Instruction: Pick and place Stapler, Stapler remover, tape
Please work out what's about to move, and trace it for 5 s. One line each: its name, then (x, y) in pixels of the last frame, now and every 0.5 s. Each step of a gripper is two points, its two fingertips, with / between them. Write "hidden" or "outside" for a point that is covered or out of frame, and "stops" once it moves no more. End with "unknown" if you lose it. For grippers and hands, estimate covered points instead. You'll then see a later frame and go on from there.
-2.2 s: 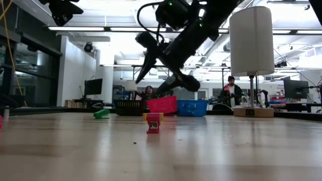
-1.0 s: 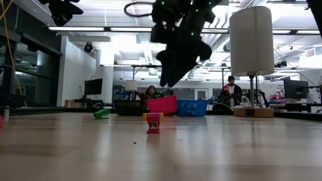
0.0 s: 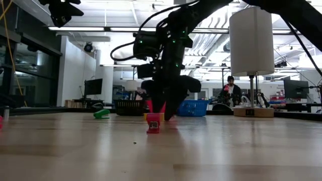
yellow tape roll: (154, 117) (156, 117) (159, 114) (151, 91) (154, 85) (159, 84) (162, 92) hidden hidden hidden hidden
robot's left gripper: (83, 15)/(80, 4) (83, 16)/(81, 5) (83, 16)/(81, 5) (83, 16)/(81, 5) (83, 16)/(81, 5) (84, 16)/(81, 6) (84, 16)/(81, 6) (84, 16)/(81, 5) (84, 16)/(81, 5) (85, 19)/(84, 9) (90, 29)/(90, 20)
robot's right gripper: (167, 118)/(157, 116) (170, 119)/(164, 118) (168, 118)/(166, 117) (157, 91)/(157, 92) (159, 83)/(161, 83) (156, 85)/(159, 86) (161, 92)/(164, 94) (159, 91)/(166, 95) (159, 91)/(168, 96) (162, 73)/(170, 79) (174, 59)/(183, 63)

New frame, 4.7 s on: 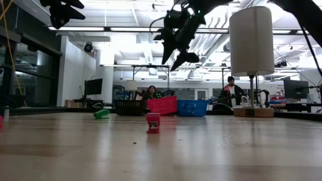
green stapler: (102, 114) (102, 114) (102, 114) (102, 114) (102, 114) (101, 114) (101, 114) (100, 113) (100, 110) (110, 100) (135, 80)
robot's left gripper: (85, 19)/(84, 9) (92, 41)/(93, 33) (86, 79)/(91, 73) (90, 104)/(94, 103) (99, 108)/(105, 107) (97, 118)/(105, 119) (96, 119)/(104, 119) (96, 119)/(100, 120) (96, 119)/(98, 120) (109, 106)/(110, 105) (145, 75)/(148, 74)
robot's right gripper: (164, 64)/(172, 70) (186, 56)/(194, 59) (201, 42)/(210, 43) (211, 31)/(222, 33) (230, 40)/(242, 45) (240, 41)/(249, 45) (238, 40)/(247, 44) stops

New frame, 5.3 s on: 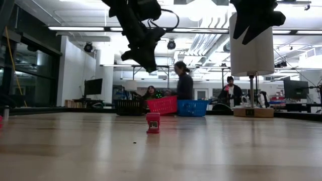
green stapler: (150, 67) (153, 79) (156, 93) (157, 94) (157, 95) hidden hidden hidden hidden hidden hidden
robot's left gripper: (151, 72)/(154, 71) (153, 76)/(156, 75) (157, 90)/(160, 88) (157, 93)/(160, 91) (158, 97)/(161, 95) (157, 99)/(163, 95) (154, 96)/(163, 91) (139, 77)/(145, 74) (115, 63)/(115, 56) (87, 56)/(86, 48) (54, 66)/(60, 63)

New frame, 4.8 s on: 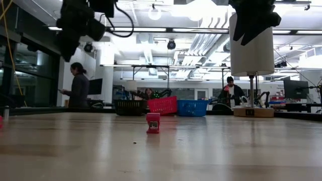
red staple remover: hidden hidden hidden hidden hidden hidden hidden hidden (31, 107) (96, 88) (119, 78)
robot's left gripper: (68, 61)/(71, 55) (34, 72)/(43, 71) (4, 86)/(19, 85) outside/(1, 96) outside outside outside outside (15, 113)/(21, 112) (91, 93)/(97, 90) (128, 74)/(132, 71)

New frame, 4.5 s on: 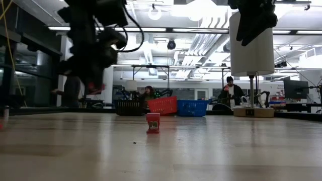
red staple remover: (96, 88) (119, 78) (142, 67) (152, 80) (162, 86) (166, 92) (164, 96) hidden hidden hidden hidden
robot's left gripper: (91, 93)/(97, 90) (128, 74)/(132, 71) (142, 70)/(145, 67) (152, 84)/(155, 81) (163, 88)/(166, 86) (164, 96)/(168, 94) (161, 98)/(166, 96) (157, 94)/(166, 90) (143, 74)/(150, 70) (115, 58)/(122, 56) (78, 56)/(86, 55)

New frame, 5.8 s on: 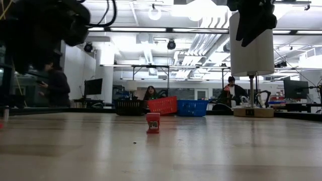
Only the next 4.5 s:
red stapler: (0, 122) (0, 122) (0, 122) (0, 122) (0, 122) (0, 122) (0, 122) (23, 114) (80, 95) (135, 72)
robot's left gripper: (22, 73)/(37, 70) outside outside outside outside outside outside outside (72, 101)/(77, 99) (132, 77)/(136, 74)

